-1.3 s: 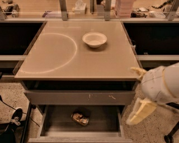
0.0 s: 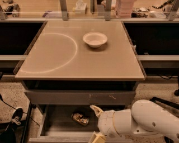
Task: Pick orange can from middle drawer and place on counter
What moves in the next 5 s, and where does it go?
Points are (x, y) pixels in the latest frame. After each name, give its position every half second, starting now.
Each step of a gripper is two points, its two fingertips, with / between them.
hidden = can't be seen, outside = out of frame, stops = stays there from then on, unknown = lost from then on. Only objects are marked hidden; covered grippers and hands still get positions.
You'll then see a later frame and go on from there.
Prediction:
robot gripper: (90, 106)/(88, 142) (88, 115)/(85, 142) (88, 120)/(83, 142) (88, 115)/(79, 142) (87, 111)/(77, 142) (86, 108)/(75, 137) (84, 106)/(72, 134) (84, 107)/(72, 132) (84, 108)/(72, 130) (82, 110)/(73, 127) (79, 113)/(74, 123)

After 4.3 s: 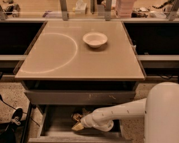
orange can: (80, 119) (79, 118) (80, 118) (79, 120) (77, 124) (73, 127) (71, 123) (65, 106) (56, 92) (52, 84) (55, 82)
robot gripper: (83, 109)/(72, 129) (80, 112)/(74, 125) (80, 113)/(75, 123) (80, 114)/(75, 125) (77, 117)/(74, 131) (72, 120)/(70, 136) (70, 116)/(68, 132) (63, 99)/(62, 114) (54, 83)/(54, 101) (51, 73)/(50, 93) (54, 72)/(53, 91)

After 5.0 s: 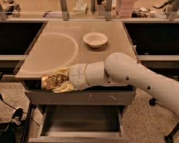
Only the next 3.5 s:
orange can: (55, 82) (61, 69) (67, 63) (72, 62) (78, 61) (78, 60) (78, 59) (79, 59)
robot gripper: (54, 72)/(53, 91) (59, 59)/(61, 77) (64, 54)/(66, 72) (70, 54)/(71, 70) (76, 53)/(76, 68) (76, 52)/(76, 68) (77, 50)/(76, 67) (80, 42)/(80, 75)

